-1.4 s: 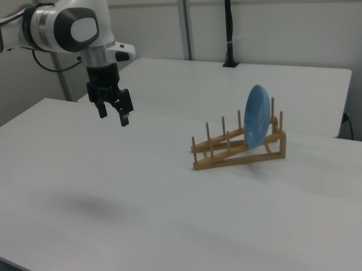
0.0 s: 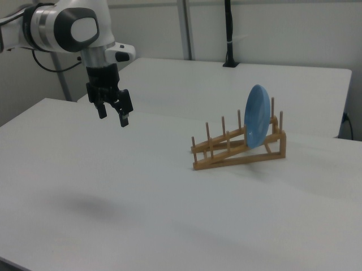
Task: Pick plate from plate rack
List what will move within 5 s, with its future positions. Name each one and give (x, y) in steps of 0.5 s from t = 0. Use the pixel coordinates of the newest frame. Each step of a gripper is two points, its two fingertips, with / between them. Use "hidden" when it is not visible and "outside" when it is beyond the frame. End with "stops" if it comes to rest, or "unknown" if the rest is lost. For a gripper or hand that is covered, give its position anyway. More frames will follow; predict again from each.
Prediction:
gripper: (124, 125)/(104, 118) (124, 125)/(104, 118) (124, 125)/(104, 118) (124, 125)/(104, 118) (124, 125)/(104, 118) (123, 126)/(104, 119) (124, 126)/(104, 119) (124, 126)/(104, 119) (126, 122)/(107, 115) (145, 105)/(124, 100) (172, 85)/(153, 86)

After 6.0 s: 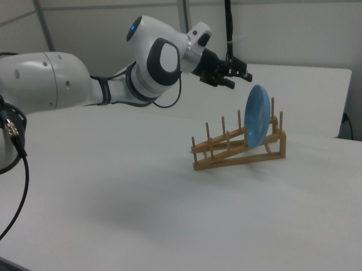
blue plate: (257, 116) (257, 116) (257, 116) (257, 112) (254, 98) (249, 67) (203, 94) (147, 135) (106, 170) (116, 184) (122, 193)
gripper: (249, 78)/(233, 85) (261, 88)/(247, 95) (271, 96)/(260, 101) (268, 98)/(265, 99) (267, 92)/(266, 92) (264, 62)/(263, 63) (216, 47)/(215, 47) (146, 132)/(145, 131) (134, 176)/(133, 176) (150, 193)/(147, 192) (163, 193)/(140, 189)

